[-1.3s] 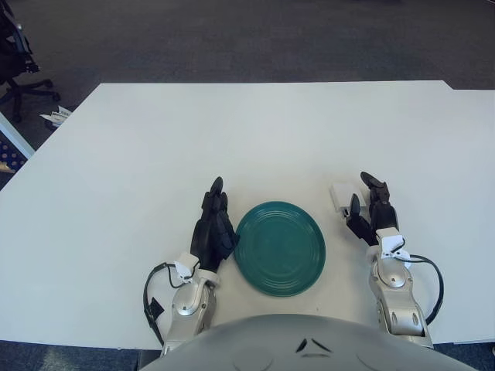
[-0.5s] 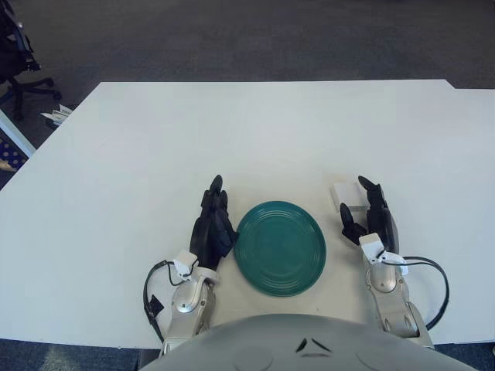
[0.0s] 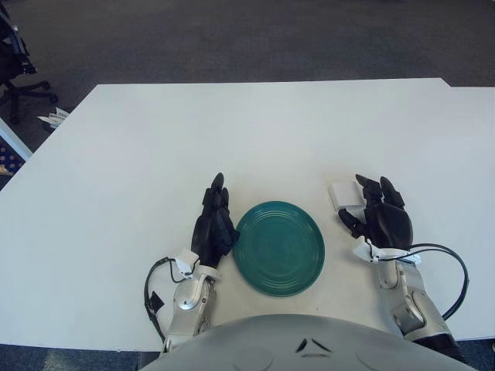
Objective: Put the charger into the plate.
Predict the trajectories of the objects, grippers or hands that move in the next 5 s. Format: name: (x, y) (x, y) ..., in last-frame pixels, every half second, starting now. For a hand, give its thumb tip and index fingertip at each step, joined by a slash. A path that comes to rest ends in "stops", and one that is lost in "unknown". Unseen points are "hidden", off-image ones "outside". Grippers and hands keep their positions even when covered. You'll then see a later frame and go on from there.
white charger: (348, 198) (349, 196) (349, 195) (350, 193) (350, 193) (352, 196) (361, 202) (364, 201) (362, 197) (361, 194) (360, 189)
right robot hand: (340, 210)/(357, 175) (335, 209)/(350, 172) (331, 207)/(344, 168) (326, 206)/(338, 165) (325, 207)/(333, 164) (326, 220)/(327, 175) (346, 226)/(338, 184) (351, 224)/(341, 185) (350, 217)/(340, 183) (346, 211)/(339, 179) (341, 208)/(336, 175)

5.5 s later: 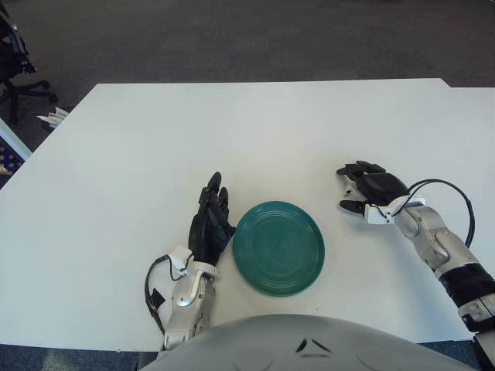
white charger: (361, 183) (361, 182) (361, 181) (362, 181) (363, 180) (365, 177) (365, 173) (372, 175) (382, 176) (388, 176) (388, 174)
left robot hand: (210, 207)/(218, 172) (210, 207)/(217, 172) (209, 207)/(216, 172) (207, 206)/(214, 172) (205, 207)/(214, 172) (203, 208)/(212, 172) (200, 207)/(209, 172) (196, 206)/(206, 172) (189, 206)/(201, 172) (183, 205)/(198, 170) (182, 203)/(199, 167)
right robot hand: (340, 203)/(336, 172) (340, 203)/(338, 172) (341, 203)/(339, 171) (342, 201)/(340, 171) (343, 200)/(341, 170) (344, 198)/(343, 169) (343, 195)/(346, 166) (346, 190)/(353, 173) (356, 185)/(363, 174) (362, 181)/(368, 172) (362, 179)/(369, 170)

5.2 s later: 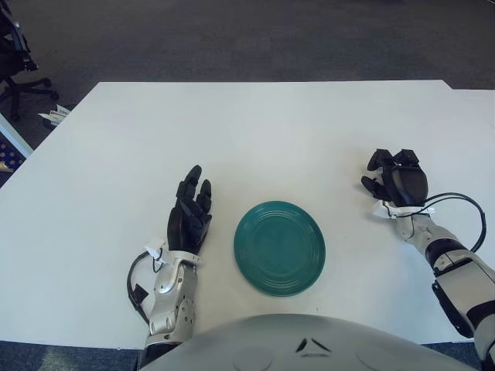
white charger: (388, 174) (387, 172) (382, 169) (388, 152) (383, 144) (361, 152) (339, 159) (321, 171) (308, 189) (295, 208) (288, 221)
left robot hand: (182, 202)/(199, 166) (181, 197)/(197, 162) (185, 196)/(200, 160) (186, 196)/(202, 160) (187, 196)/(203, 159) (189, 196)/(205, 159) (190, 196)/(206, 159) (192, 197)/(208, 159) (195, 197)/(211, 160) (198, 198)/(214, 160) (200, 199)/(216, 161)
right robot hand: (362, 179)/(369, 169) (360, 178)/(367, 168) (357, 180)/(360, 169) (361, 163)/(365, 151) (356, 158)/(360, 145) (336, 170)/(339, 155) (316, 181)/(317, 165) (300, 198)/(300, 179) (290, 221)/(288, 199) (280, 245)/(276, 220) (277, 261)/(270, 234)

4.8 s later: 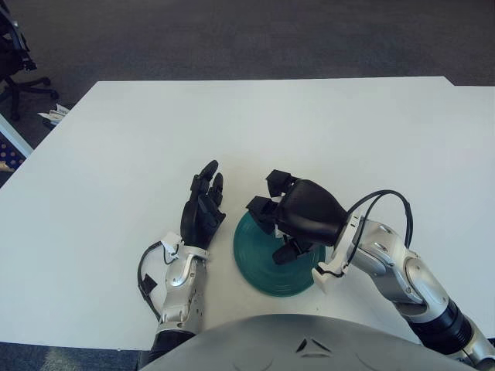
white charger: (288, 219) (289, 226) (289, 233) (287, 241) (287, 243) stops
left robot hand: (200, 199)/(216, 161) (200, 199)/(216, 161) (201, 199)/(217, 162) (202, 199)/(217, 161) (203, 199)/(218, 161) (204, 199)/(219, 161) (211, 197)/(224, 162) (218, 197)/(232, 164) (221, 200)/(238, 167) (213, 200)/(233, 168) (207, 200)/(226, 167)
right robot hand: (275, 259)/(268, 232) (280, 264)/(272, 237) (284, 269)/(274, 242) (280, 271)/(269, 237) (285, 266)/(258, 218) (289, 261)/(248, 198) (307, 218)/(286, 164) (334, 180)/(332, 140) (373, 191)/(359, 164) (382, 189)/(362, 165) (381, 195)/(358, 167)

